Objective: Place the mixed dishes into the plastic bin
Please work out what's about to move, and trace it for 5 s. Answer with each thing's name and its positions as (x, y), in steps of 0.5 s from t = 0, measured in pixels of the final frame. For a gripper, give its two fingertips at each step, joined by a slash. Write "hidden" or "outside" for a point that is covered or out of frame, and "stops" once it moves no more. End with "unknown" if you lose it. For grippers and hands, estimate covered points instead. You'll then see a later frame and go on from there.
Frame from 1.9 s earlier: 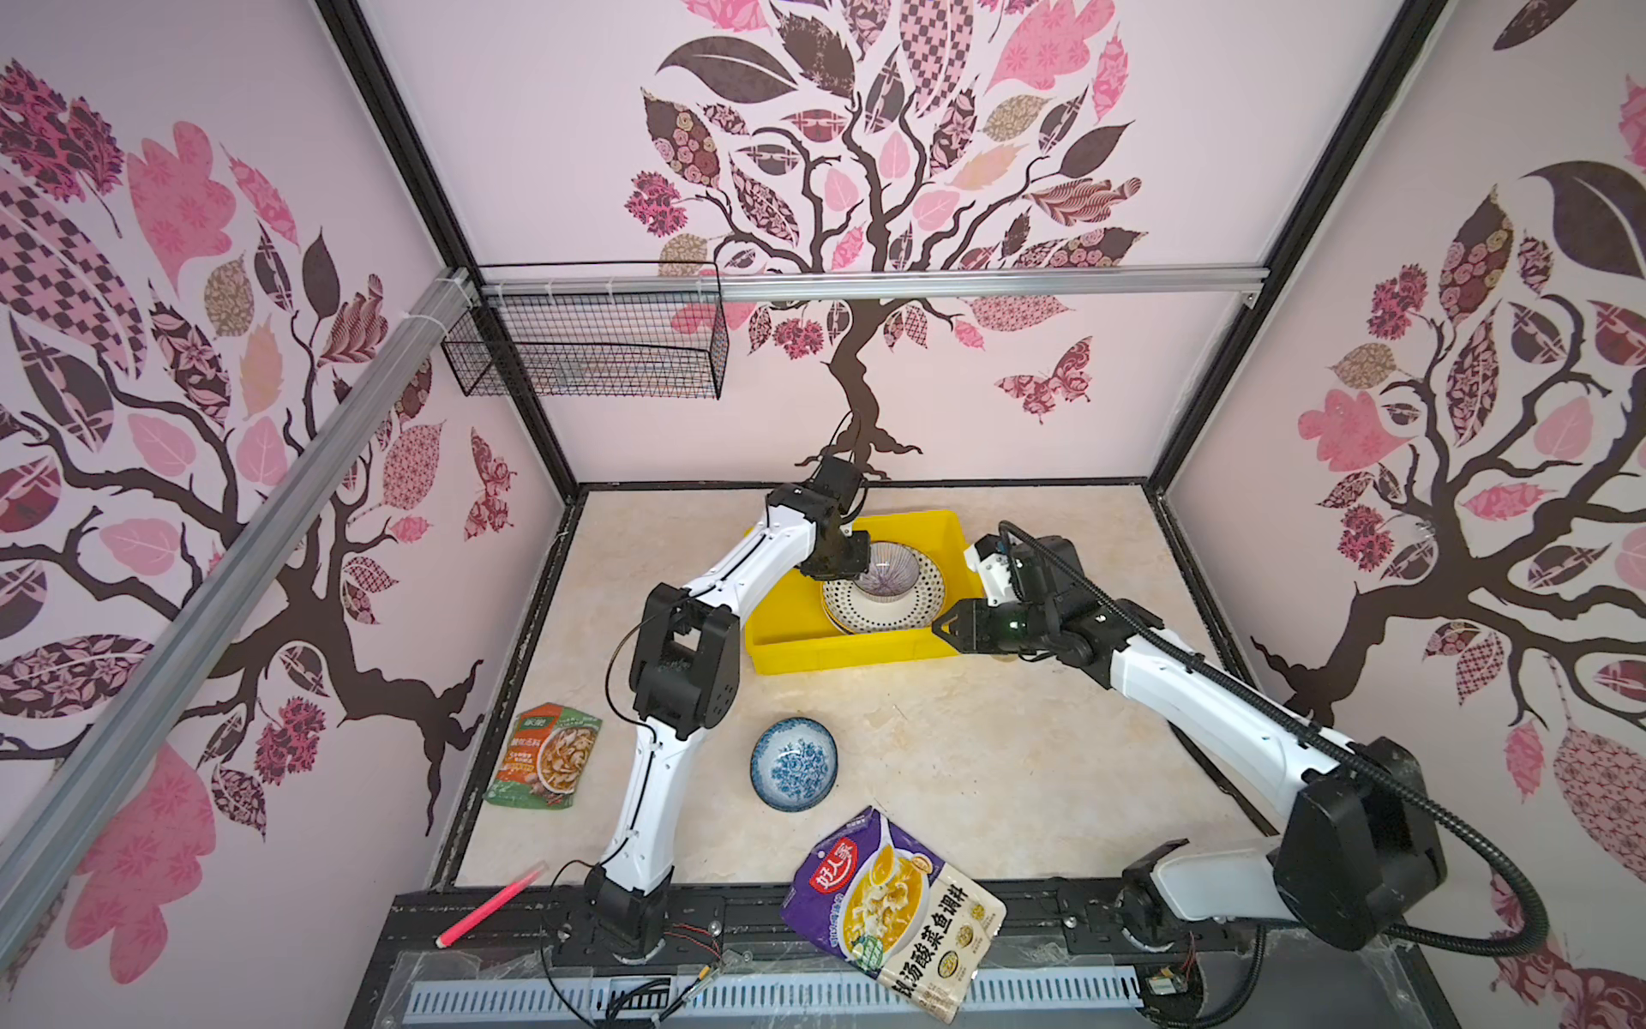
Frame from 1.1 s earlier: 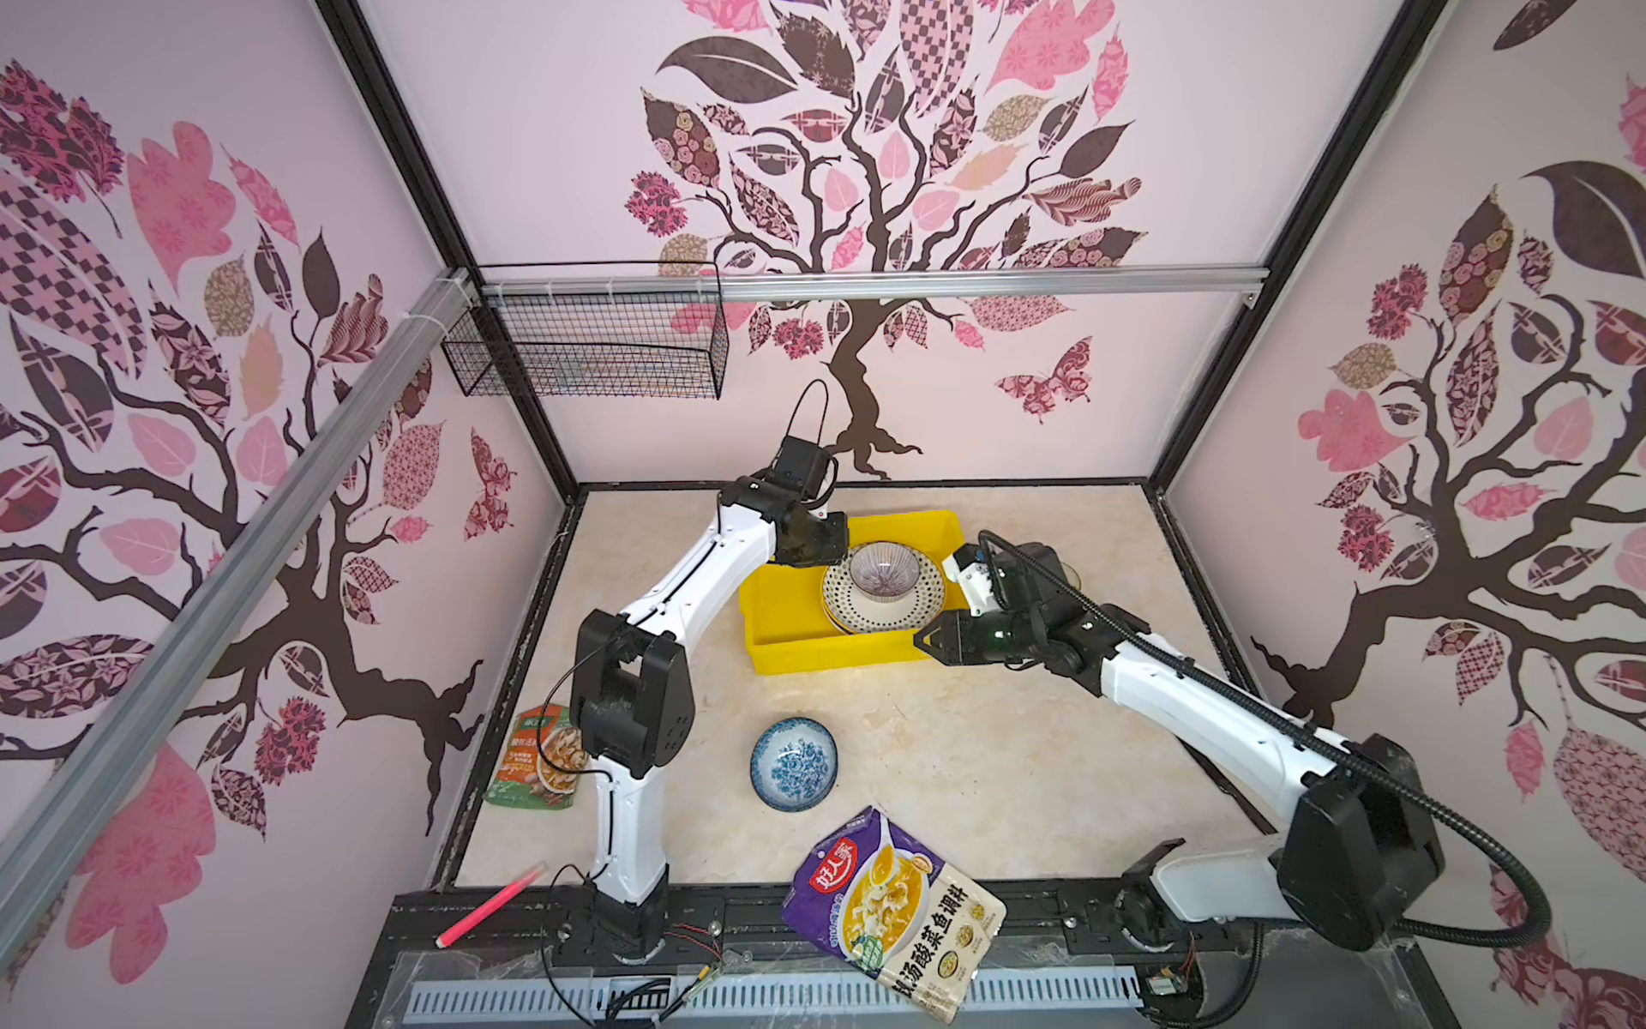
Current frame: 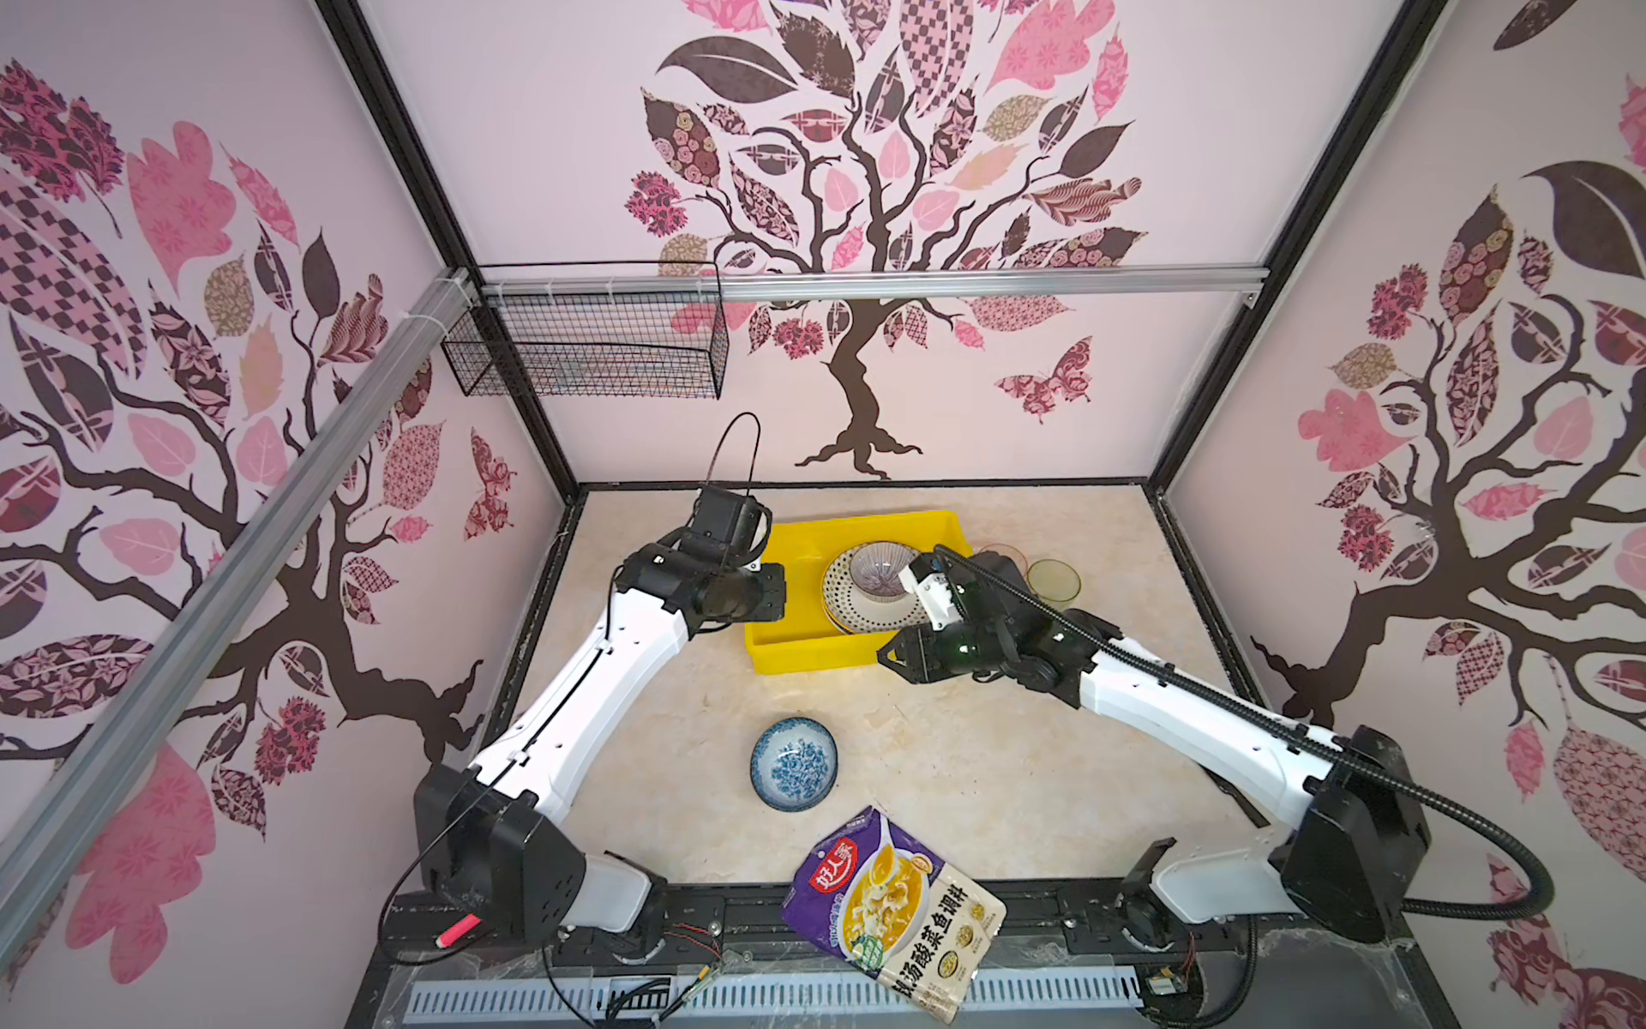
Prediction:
robot's left gripper: (760, 597)/(779, 596) (740, 656)/(760, 655) (733, 695)/(754, 692) (730, 708)/(751, 704) stops
robot's right gripper: (877, 658)/(894, 654) (868, 673)/(886, 669) (860, 685)/(878, 680) (849, 717)/(868, 709) (836, 736)/(857, 725) (824, 737)/(844, 726) (819, 745)/(838, 733) stops

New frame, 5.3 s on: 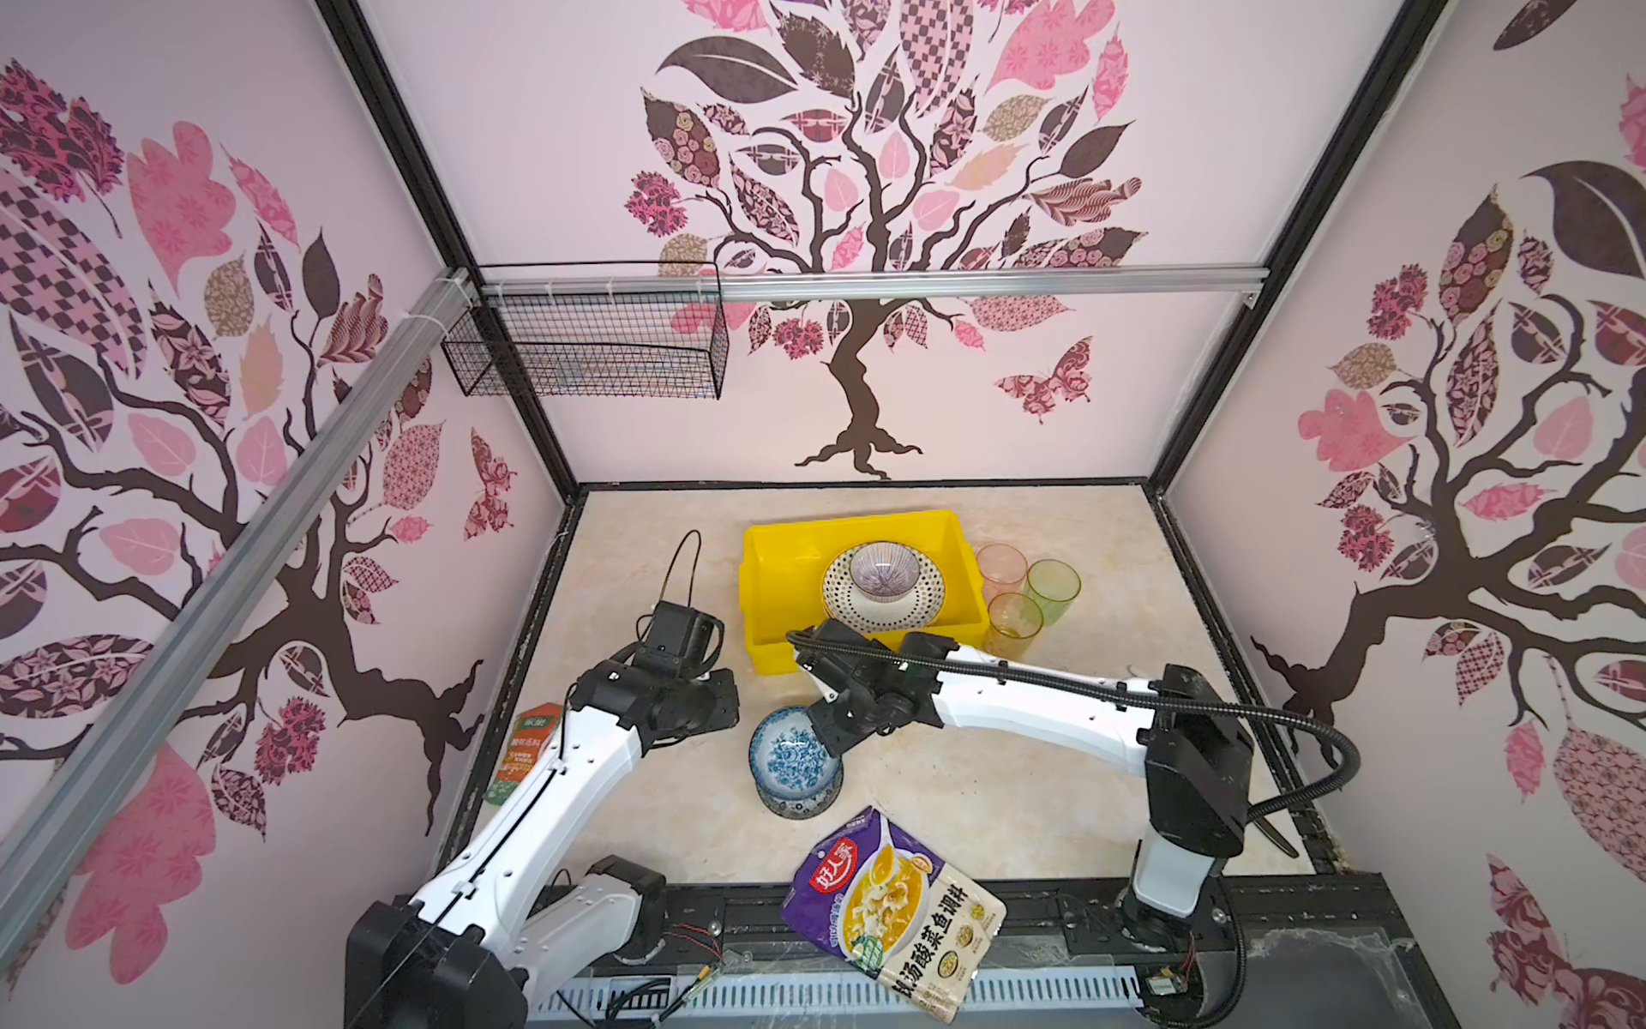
blue floral bowl: (792, 751) (809, 706) (834, 668) (863, 631) (875, 594) (883, 572) (886, 563) stops
robot's left gripper: (711, 710)/(735, 705) (714, 700)/(737, 695) (723, 686)/(746, 681) (727, 677)/(750, 673) stops
robot's right gripper: (825, 728)/(829, 725) (848, 676)/(852, 674) (866, 653)/(869, 652) (895, 620)/(899, 619) (904, 586)/(908, 586) (919, 566)/(923, 566) (925, 552)/(928, 552) stops

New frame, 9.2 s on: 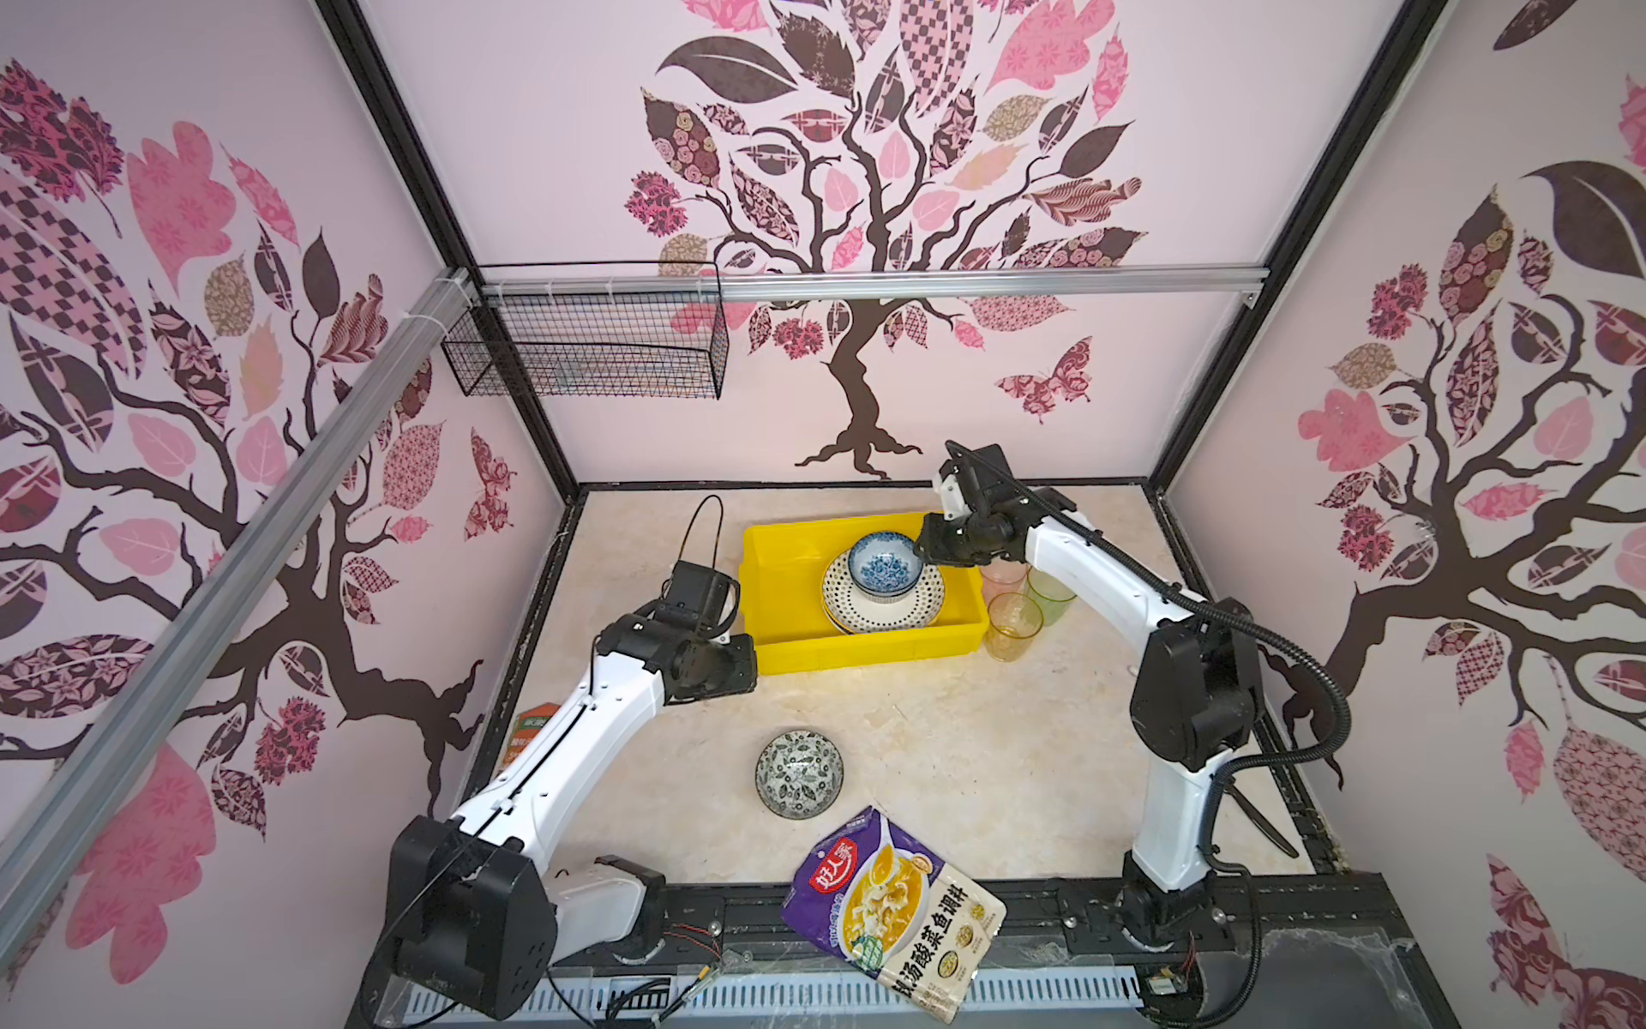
black and white patterned bowl: (797, 772) (797, 772) (797, 772) (797, 772) (797, 772) (797, 772) (798, 771) (802, 767) (797, 767) (797, 746) (795, 733)
robot's left gripper: (733, 677)/(756, 673) (737, 696)/(760, 692) (746, 723)/(771, 720) (746, 752)/(771, 748) (752, 770)/(777, 766) (753, 778)/(778, 774) (760, 776)/(775, 774) (764, 778)/(769, 777) (760, 776)/(763, 775) (760, 750)/(764, 750) (758, 732)/(761, 732)
robot's right gripper: (915, 548)/(932, 550) (921, 549)/(940, 551) (927, 560)/(948, 561) (930, 558)/(951, 558) (932, 566)/(953, 566) (933, 563)/(955, 563) (933, 563)/(955, 564) (934, 567)/(955, 568) (939, 561)/(961, 561) (953, 558)/(976, 559) (956, 556)/(981, 556)

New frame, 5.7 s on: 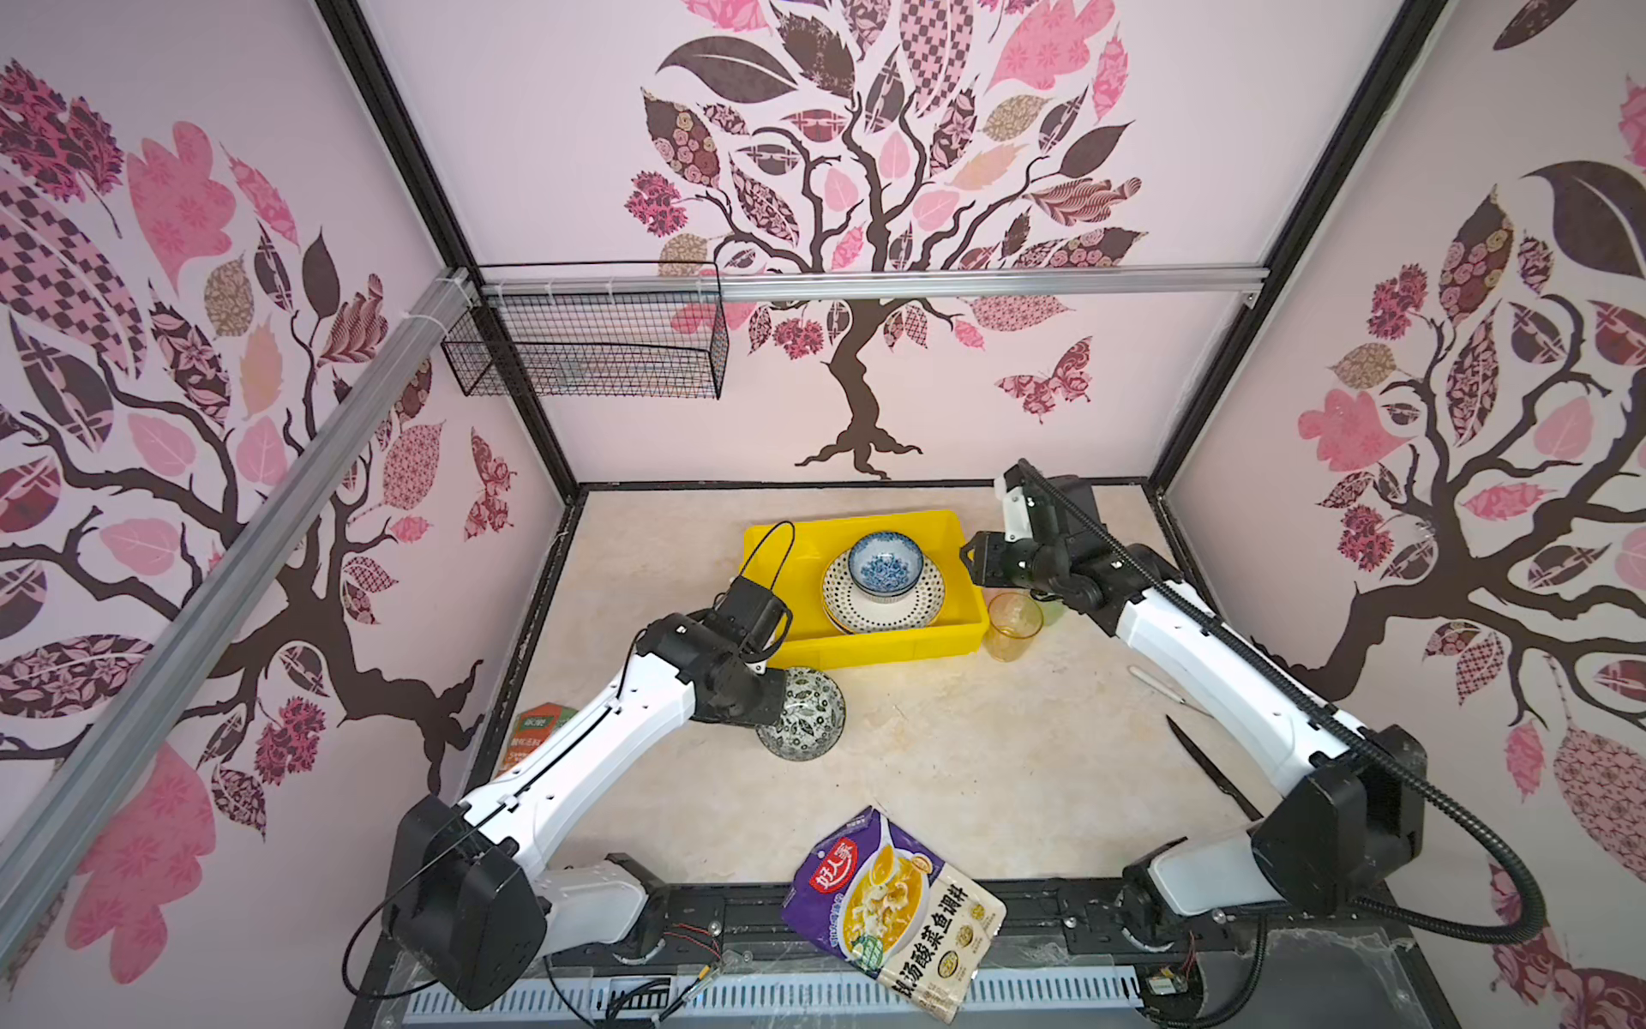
black and white patterned bowl: (800, 713) (800, 707) (811, 682) (821, 656) (831, 626) (840, 595) (849, 573) (862, 559) (873, 551) stops
robot's left gripper: (760, 711)/(764, 711) (760, 704)/(763, 704) (763, 684)/(766, 684) (779, 645)/(783, 646) (792, 623)/(796, 624) (798, 592)/(801, 592) (811, 570)/(813, 570) (824, 552)/(827, 552) (836, 549)/(838, 549) stops
robot's right gripper: (962, 552)/(988, 553) (962, 576)/(987, 578) (967, 586)/(993, 588) (969, 589)/(995, 592) (973, 588)/(1000, 590) stops

